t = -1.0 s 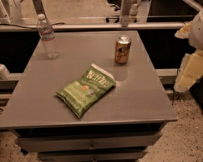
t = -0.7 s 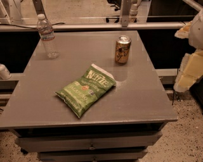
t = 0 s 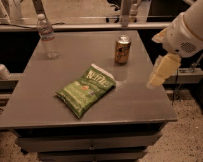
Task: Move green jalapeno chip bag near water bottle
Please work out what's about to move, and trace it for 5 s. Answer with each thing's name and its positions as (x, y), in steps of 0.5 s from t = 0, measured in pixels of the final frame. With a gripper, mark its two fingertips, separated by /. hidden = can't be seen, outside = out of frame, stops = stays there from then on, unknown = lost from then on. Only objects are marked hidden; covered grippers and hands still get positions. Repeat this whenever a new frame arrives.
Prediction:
green jalapeno chip bag: (86, 90) (86, 90) (86, 90) (86, 90) (86, 90) (84, 85) (86, 83) (93, 77) (95, 76) (92, 70) (90, 61)
robot gripper with yellow fingers: (150, 86)/(153, 39) (129, 88)/(135, 45) (112, 92)/(120, 52) (103, 97)/(113, 60) (98, 97)/(107, 68) (99, 87)/(103, 75) (102, 81)/(103, 76) (107, 72)/(108, 68) (109, 70)/(109, 66) (104, 64)/(105, 60) (101, 55)/(102, 52)

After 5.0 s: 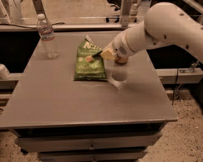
green jalapeno chip bag: (90, 61) (86, 56) (82, 55) (74, 54) (71, 54) (71, 54) (71, 54) (64, 59) (62, 61) stops
clear plastic water bottle: (48, 37) (48, 37) (48, 37) (48, 37) (48, 37) (48, 37) (48, 37) (43, 38) (41, 38) stops
robot gripper with yellow fingers: (101, 55)/(102, 52) (96, 51)/(97, 48) (91, 49)/(92, 46) (82, 49)/(83, 46) (78, 50)/(79, 47) (78, 50)/(79, 47) (78, 51)/(79, 47) (71, 57)/(81, 47) (68, 60)/(82, 43) (76, 58)/(93, 36) (85, 56)/(103, 31)

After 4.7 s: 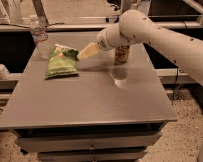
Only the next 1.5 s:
robot gripper with yellow fingers: (78, 57)/(97, 34) (89, 55)/(106, 29) (100, 53)/(114, 23) (107, 51)/(120, 20)

